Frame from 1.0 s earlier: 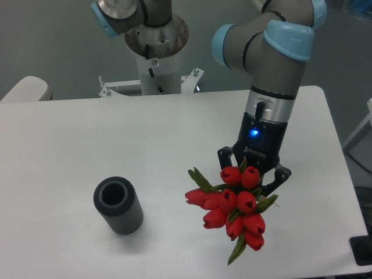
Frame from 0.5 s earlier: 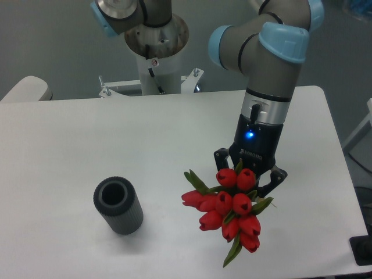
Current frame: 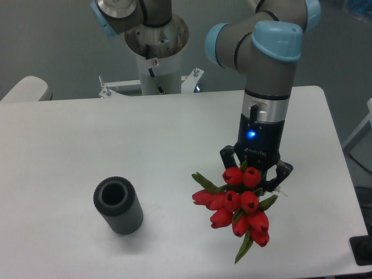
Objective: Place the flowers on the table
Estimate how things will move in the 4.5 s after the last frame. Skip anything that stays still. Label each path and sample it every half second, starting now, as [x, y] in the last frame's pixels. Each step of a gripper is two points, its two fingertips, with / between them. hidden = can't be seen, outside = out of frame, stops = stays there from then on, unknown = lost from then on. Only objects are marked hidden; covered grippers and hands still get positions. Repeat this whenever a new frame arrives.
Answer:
red tulip bouquet: [240, 205] [235, 199] [228, 193] [222, 187] [218, 185] [217, 187] [216, 190] stops
gripper: [255, 205]/[241, 199] [255, 195]/[242, 190] [241, 186]/[231, 181] [232, 183]/[223, 177] [226, 179]/[218, 174] [226, 184]/[215, 176] [241, 190]/[215, 175] [251, 206]/[219, 192] [290, 208]/[255, 188] [323, 194]/[293, 167]

